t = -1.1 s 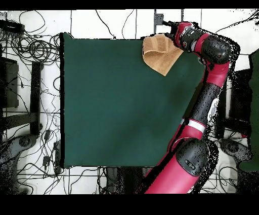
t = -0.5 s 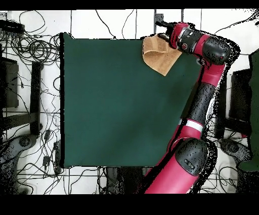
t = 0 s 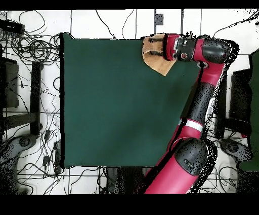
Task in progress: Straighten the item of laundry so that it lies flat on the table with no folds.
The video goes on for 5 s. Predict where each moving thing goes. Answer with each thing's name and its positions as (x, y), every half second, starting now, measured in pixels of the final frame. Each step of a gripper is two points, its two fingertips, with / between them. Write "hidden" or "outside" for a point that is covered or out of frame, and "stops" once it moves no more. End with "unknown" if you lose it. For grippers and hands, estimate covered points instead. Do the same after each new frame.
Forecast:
orange towel: (163, 52) (163, 52) (163, 52) (163, 52) (163, 52) (163, 52) (163, 50) (163, 47) (162, 43) stops
gripper: (151, 41)/(151, 50) (147, 66)/(151, 74) (151, 69)/(154, 76) (154, 61)/(156, 69) (150, 67)/(153, 74) (148, 71)/(151, 79) (158, 62)/(161, 70) (166, 51)/(168, 59) (170, 52)/(170, 53) (173, 51)/(173, 51) (173, 51)/(173, 51)

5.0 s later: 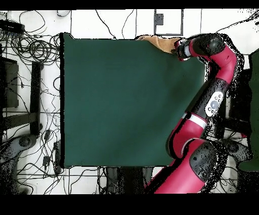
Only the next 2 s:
orange towel: (163, 43) (157, 36) hidden hidden hidden

